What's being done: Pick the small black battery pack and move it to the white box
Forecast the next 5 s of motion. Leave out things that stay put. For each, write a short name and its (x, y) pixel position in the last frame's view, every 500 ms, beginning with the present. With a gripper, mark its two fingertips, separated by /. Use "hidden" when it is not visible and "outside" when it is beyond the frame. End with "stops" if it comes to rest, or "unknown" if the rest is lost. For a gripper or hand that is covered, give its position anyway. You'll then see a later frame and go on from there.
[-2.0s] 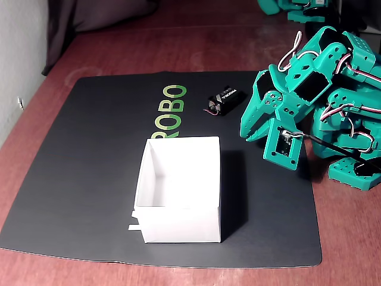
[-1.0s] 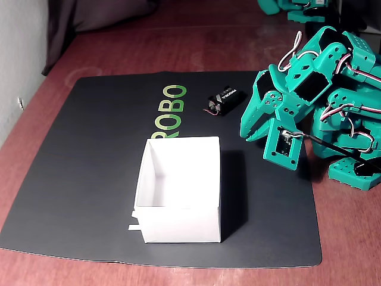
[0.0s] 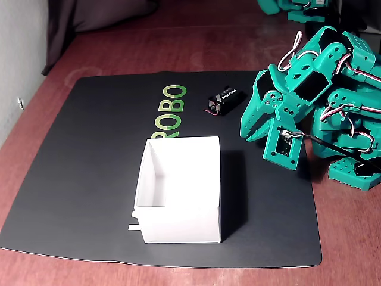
gripper: (245, 140)/(244, 139) (245, 140)/(244, 139) (245, 140)/(244, 139) (245, 139)/(244, 139) (238, 101)/(236, 100) (215, 57)/(214, 56) (217, 58)/(216, 57) (216, 61)/(215, 60) (223, 78)/(214, 73) (226, 87)/(216, 82) (234, 93)/(213, 82)

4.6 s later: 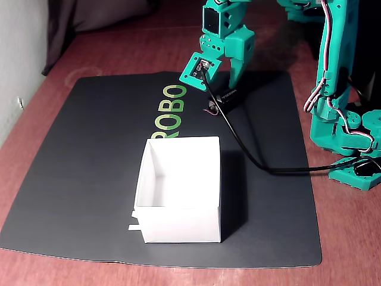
small black battery pack: (224, 101) (224, 101) (224, 101) (224, 101) (224, 101) (225, 101) (226, 102) (226, 102) (226, 102) (228, 103) (221, 92)
gripper: (227, 88)/(216, 83) (234, 93)/(212, 83) (237, 106)/(216, 97) (231, 109)/(210, 100) (231, 112)/(210, 103) (231, 113)/(219, 107) (235, 114)/(225, 110) (236, 114)/(225, 110) (235, 113)/(226, 110) (236, 112)/(227, 109) (228, 102)/(218, 98)

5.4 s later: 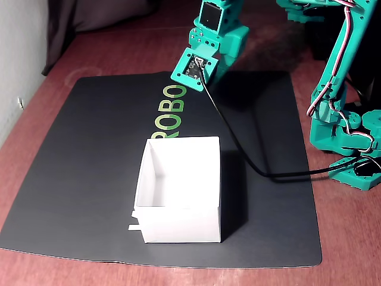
small black battery pack: (207, 76) (174, 53) (174, 104) (178, 135) (180, 144) (184, 150) (179, 161) (174, 169) (173, 170) (163, 197) (163, 197)
gripper: (208, 81)/(197, 75) (175, 58)/(162, 52) (170, 105)/(169, 113) (173, 135)/(174, 145) (182, 149)/(174, 153) (188, 159)/(173, 153) (184, 170)/(168, 166) (177, 179)/(162, 174) (178, 180)/(163, 176) (178, 179)/(159, 175) (154, 101)/(139, 87)

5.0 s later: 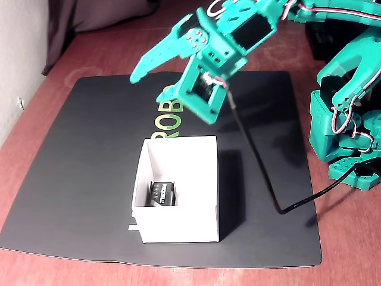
gripper: (154, 101)/(139, 87) (220, 112)/(206, 100) (237, 128)/(233, 125) (244, 138)/(244, 138) (245, 144)/(245, 144) stops

